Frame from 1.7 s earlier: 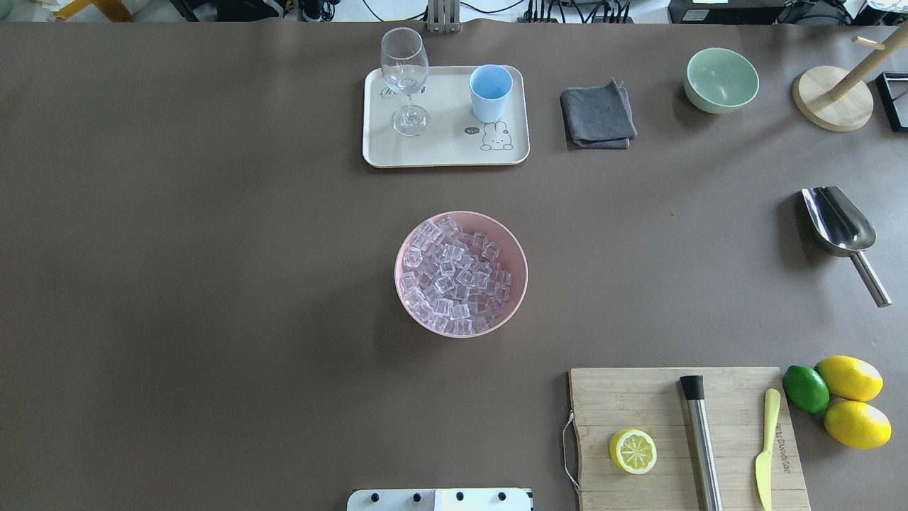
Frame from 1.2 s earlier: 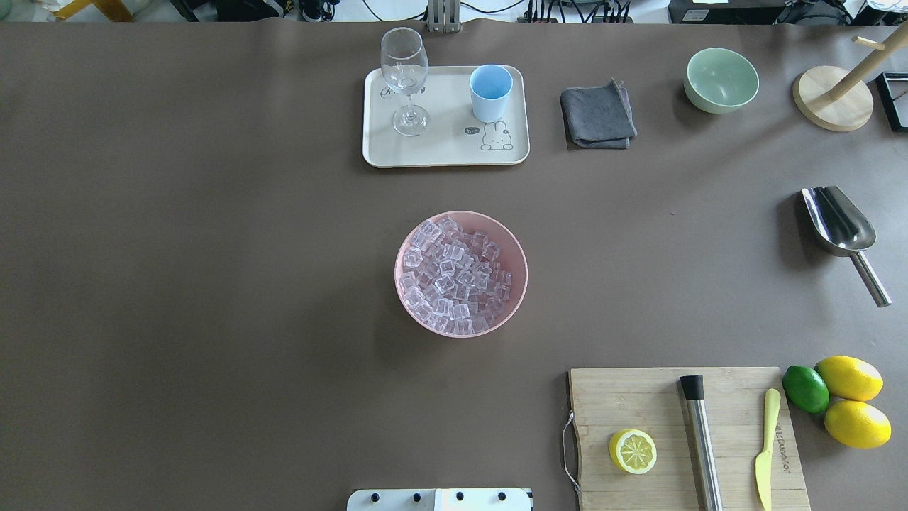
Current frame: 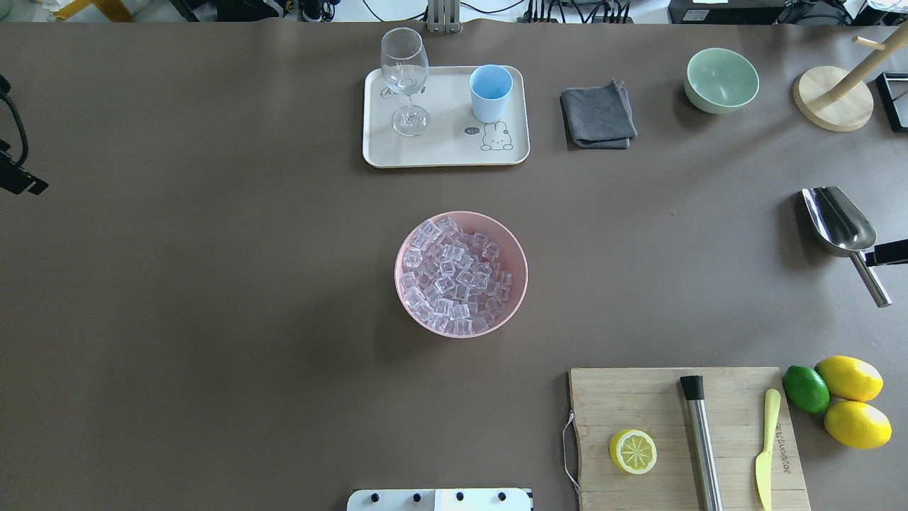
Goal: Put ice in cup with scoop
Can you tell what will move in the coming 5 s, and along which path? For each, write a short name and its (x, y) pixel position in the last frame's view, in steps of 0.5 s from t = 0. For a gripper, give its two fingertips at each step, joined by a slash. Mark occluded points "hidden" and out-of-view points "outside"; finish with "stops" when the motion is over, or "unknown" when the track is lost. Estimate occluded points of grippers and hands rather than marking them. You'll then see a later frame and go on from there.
metal scoop: (844, 234) (844, 234) (844, 234) (837, 231) (825, 225) (795, 204) (744, 165) (639, 175) (599, 209) (549, 253) (522, 275)
robot's left gripper: (14, 154)/(46, 189) (109, 184)/(127, 226) (179, 202)/(187, 249) (261, 240)/(260, 291) (317, 257)/(313, 309) (357, 266)/(355, 318) (380, 261)/(379, 312) (388, 258)/(385, 308) (397, 253)/(395, 303) stops
robot's right gripper: (868, 261)/outside (843, 278)/(891, 275) (836, 284)/(877, 282) (853, 292)/(864, 291) (843, 287)/(853, 284) (810, 241)/(819, 235) (780, 212)/(788, 202) (696, 209)/(699, 195) (657, 244)/(657, 229) (630, 258)/(629, 242) (600, 257)/(598, 243)

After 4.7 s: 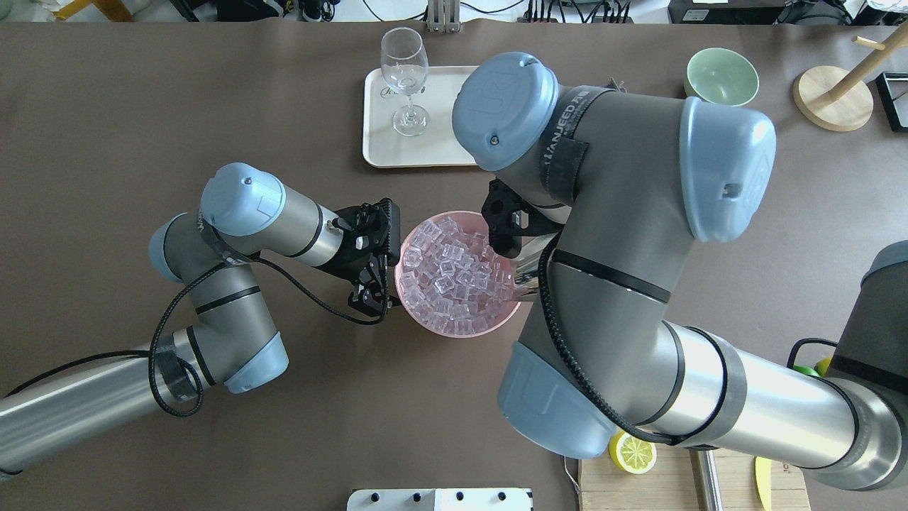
metal scoop: (528, 273) (518, 277) (507, 276) (498, 277) (494, 278) (490, 274) (483, 265) (481, 253) (490, 240) (504, 227) (519, 208)
robot's left gripper: (396, 254)/(397, 303) (396, 257)/(398, 306) (401, 266)/(402, 315) (400, 267)/(401, 317) (398, 267)/(400, 317) (399, 267)/(400, 317) (398, 268)/(399, 317) (397, 268)/(398, 318) (393, 269)/(394, 319) (393, 269)/(393, 319) (373, 269)/(374, 321)
robot's right gripper: (627, 257)/(625, 242) (585, 258)/(583, 244) (564, 257)/(563, 243) (571, 265)/(569, 252) (571, 273)/(571, 259) (557, 275)/(557, 262) (551, 273)/(552, 260) (556, 272)/(558, 259) (564, 269)/(567, 257) (573, 268)/(578, 257) (582, 247)/(589, 237)

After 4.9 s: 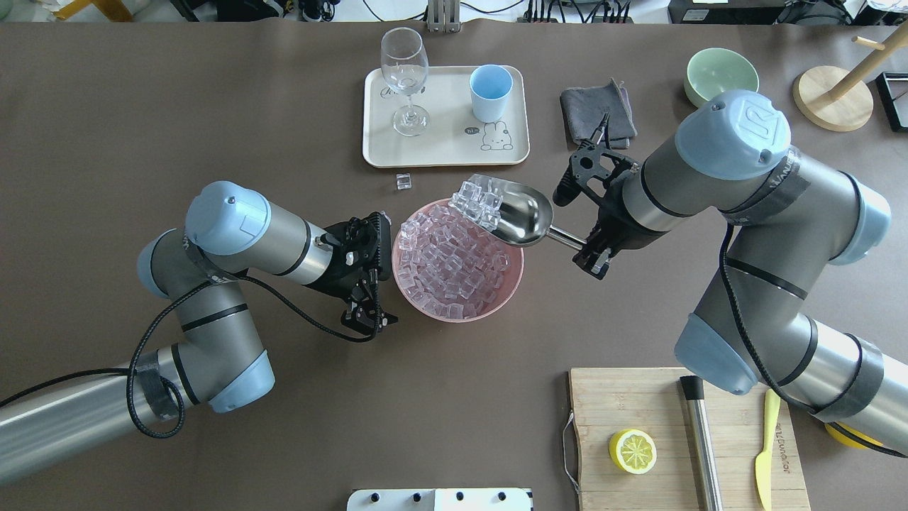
metal scoop: (516, 216) (538, 159) (555, 107) (545, 83) (543, 94) (542, 95) (542, 97) (540, 92) (539, 90) (538, 88) (604, 94)
robot's left gripper: (378, 271)/(379, 322) (336, 252)/(341, 305) (274, 236)/(300, 276) (143, 175)/(178, 202) outside/(42, 134) outside outside outside outside outside outside
robot's right gripper: (580, 250)/(587, 241) (592, 209)/(600, 200) (595, 155)/(604, 149) (582, 140)/(591, 134) (586, 145)/(594, 138) (588, 145)/(597, 138) (586, 139)/(594, 132) (588, 133)/(596, 126) (592, 124)/(601, 116) (591, 115)/(599, 107) (602, 117)/(610, 108)

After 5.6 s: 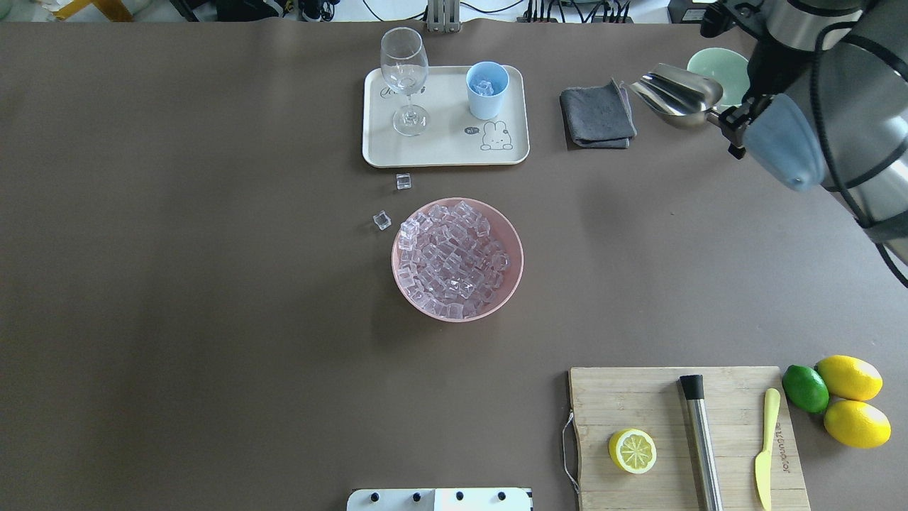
metal scoop: (690, 101) (791, 156) (847, 192) (819, 213) (804, 220) (797, 226) stops
robot's right gripper: (731, 156)/(742, 150) (843, 230)/(856, 228) (855, 263)/(868, 262) (817, 279)/(829, 278) (807, 281)/(820, 280) (809, 278)/(851, 274) (887, 256)/outside outside outside stops

